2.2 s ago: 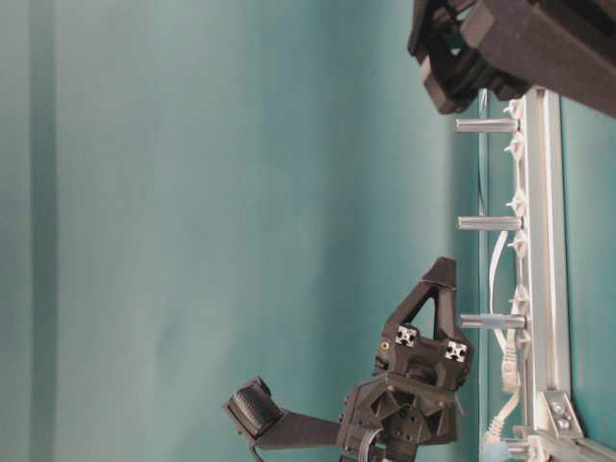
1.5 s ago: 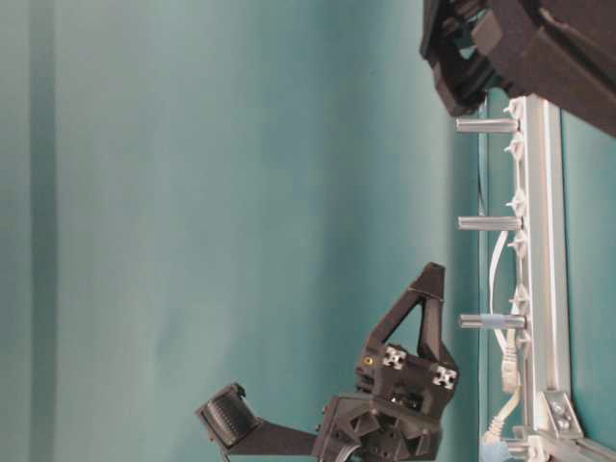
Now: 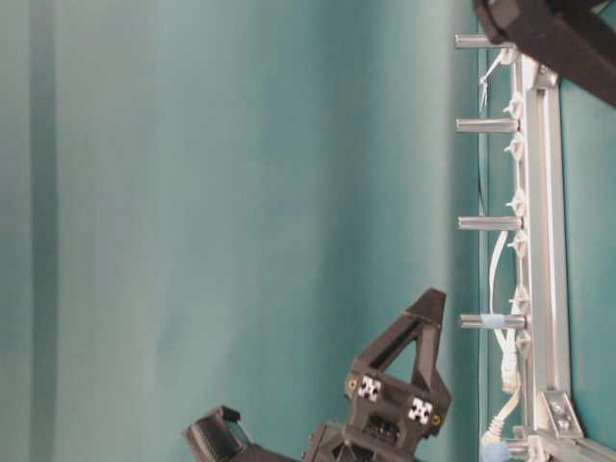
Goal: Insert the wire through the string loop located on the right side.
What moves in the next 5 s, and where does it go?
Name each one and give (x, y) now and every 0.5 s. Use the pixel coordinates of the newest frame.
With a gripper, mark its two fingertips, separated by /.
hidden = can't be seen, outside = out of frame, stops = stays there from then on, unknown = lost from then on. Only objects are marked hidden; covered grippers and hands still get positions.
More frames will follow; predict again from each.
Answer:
left gripper: (436, 291)/(439, 292) (434, 297)/(437, 298) (436, 297)/(439, 298) (438, 296)/(441, 297) (439, 295)/(443, 296) (440, 295)/(444, 295) (442, 295)/(446, 296) (446, 296)/(450, 297) (451, 298)/(456, 300) (462, 305)/(467, 307) (473, 312)/(478, 314)

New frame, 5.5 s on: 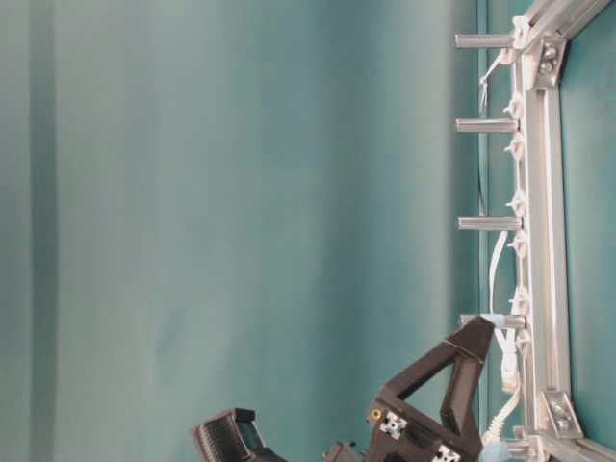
left gripper: (483, 319)/(488, 320) (476, 318)/(480, 319) (474, 317)/(477, 318) (471, 314)/(475, 315) (470, 314)/(474, 315) (469, 312)/(473, 314) (469, 312)/(473, 314) (469, 312)/(473, 314) (470, 312)/(474, 313) (472, 310)/(476, 312) (478, 310)/(482, 312)

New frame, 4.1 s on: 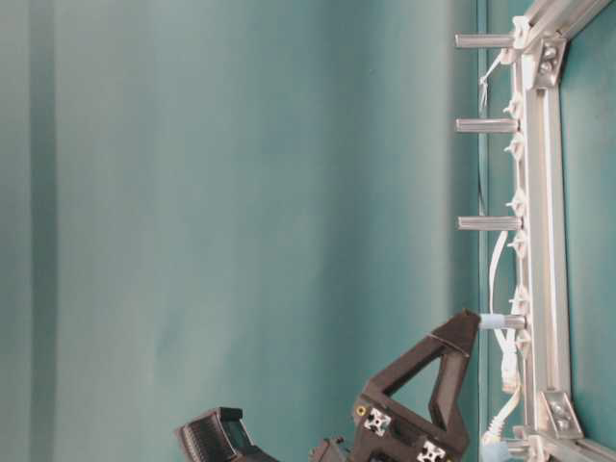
left gripper: (470, 312)/(475, 313) (472, 310)/(477, 311) (480, 311)/(485, 312) (493, 299)/(508, 301) (574, 257)/(612, 263) (614, 247)/(614, 252) outside outside outside outside outside

